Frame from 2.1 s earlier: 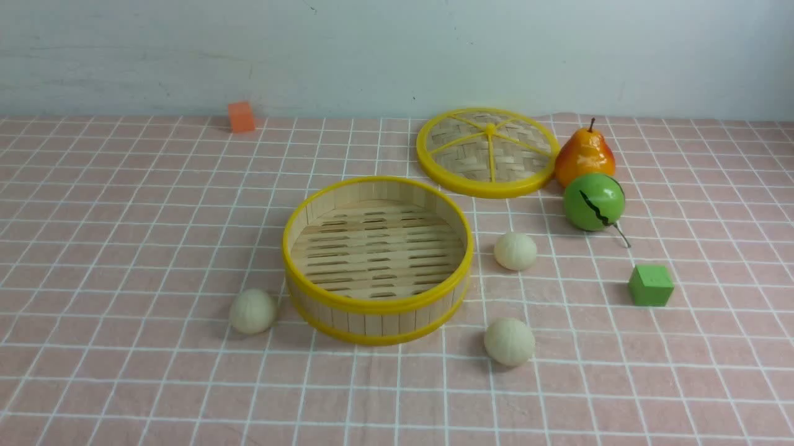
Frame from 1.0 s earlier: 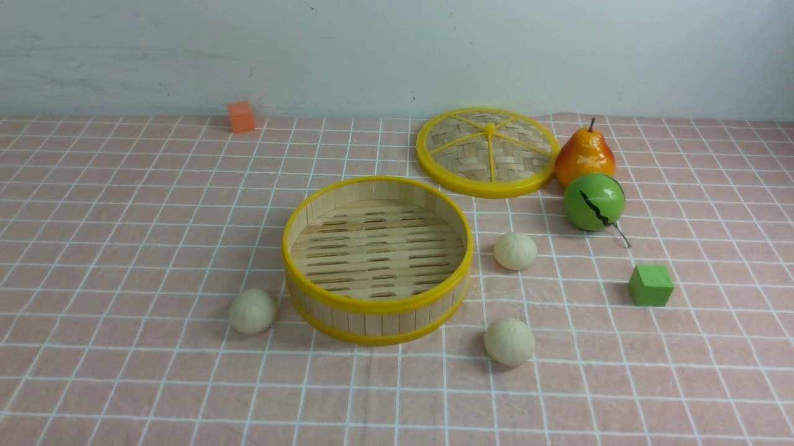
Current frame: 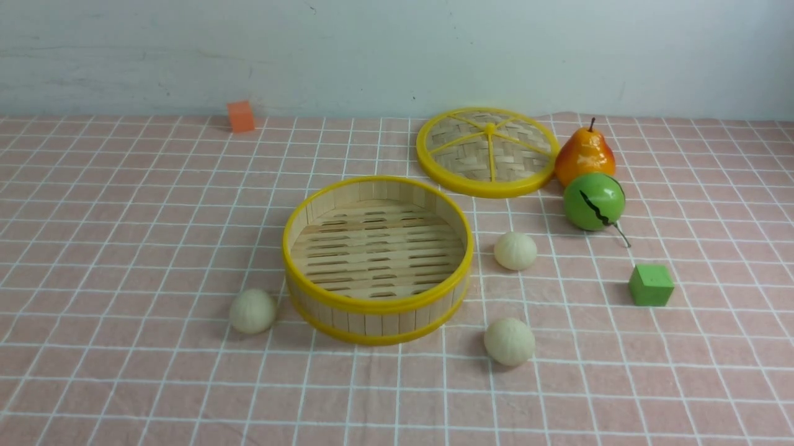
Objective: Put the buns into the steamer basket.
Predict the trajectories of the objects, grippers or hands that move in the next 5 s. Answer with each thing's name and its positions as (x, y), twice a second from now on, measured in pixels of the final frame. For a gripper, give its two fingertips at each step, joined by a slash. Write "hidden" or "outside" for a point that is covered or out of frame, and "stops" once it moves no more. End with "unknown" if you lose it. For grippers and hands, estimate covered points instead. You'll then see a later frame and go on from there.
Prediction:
white bun: (253, 311) (253, 311) (253, 311) (253, 311) (256, 269) (289, 244) (316, 251) (327, 258) stops
white bun: (509, 341) (509, 341) (509, 341) (509, 341) (509, 341) (509, 341) (509, 341) (509, 341) (509, 341) (503, 318) (459, 225)
robot's left gripper: outside outside (177, 302)/(177, 302) (230, 295)/(263, 299) (256, 296)/(256, 296) (308, 184)/(308, 184) (343, 237)/(355, 240) (299, 188)/(334, 195) (49, 146)/(69, 147) outside outside
robot's right gripper: outside outside (672, 400)/(674, 400) (656, 399)/(659, 398) (655, 400)/(658, 399) (645, 384)/(650, 382) (649, 398)/(656, 394) (609, 383)/(636, 367) (492, 338)/(520, 318) (507, 326)/(510, 323) (431, 214)/(433, 212)

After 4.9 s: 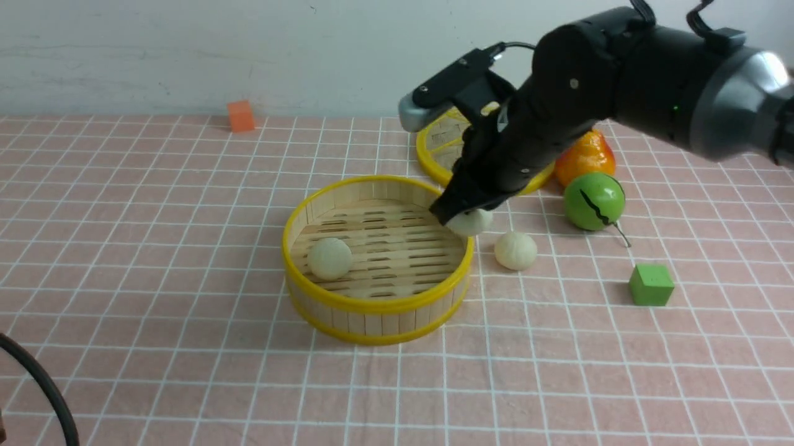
white bun: (468, 216) (424, 265) (413, 274) (410, 273) stops
white bun: (515, 250) (515, 250) (510, 229) (503, 203) (496, 177) (452, 193) (399, 219) (388, 224) stops
robot's right gripper: (466, 205)/(468, 204) (394, 280)/(406, 262) (464, 208)/(499, 186) (504, 245)/(524, 234) (514, 192)/(515, 191) (387, 204)/(390, 201) (369, 166)/(410, 128) (594, 56)/(595, 55) outside outside outside

